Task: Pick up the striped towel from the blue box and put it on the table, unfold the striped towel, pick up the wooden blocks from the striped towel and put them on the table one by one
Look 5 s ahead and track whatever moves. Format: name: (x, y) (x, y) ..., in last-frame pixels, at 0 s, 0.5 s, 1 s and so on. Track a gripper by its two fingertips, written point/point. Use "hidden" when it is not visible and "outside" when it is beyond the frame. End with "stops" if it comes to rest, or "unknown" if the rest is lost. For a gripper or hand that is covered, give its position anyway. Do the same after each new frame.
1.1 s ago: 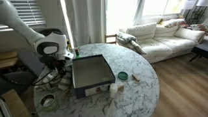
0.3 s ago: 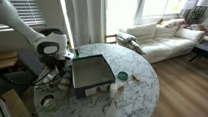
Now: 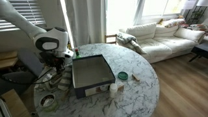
wooden block: (59, 72) (50, 73) (49, 84) (52, 88) (60, 92) (63, 93) (66, 95) (68, 96) stops
gripper: (59, 74)/(58, 73) (49, 74)/(48, 73) (51, 85)/(49, 84) (52, 89)/(50, 87) (61, 91)/(59, 91) (69, 92)/(67, 92) (70, 93)/(68, 92) (72, 93)/(67, 91) (72, 89)/(61, 86) (60, 79)/(50, 74) (59, 65)/(49, 59)

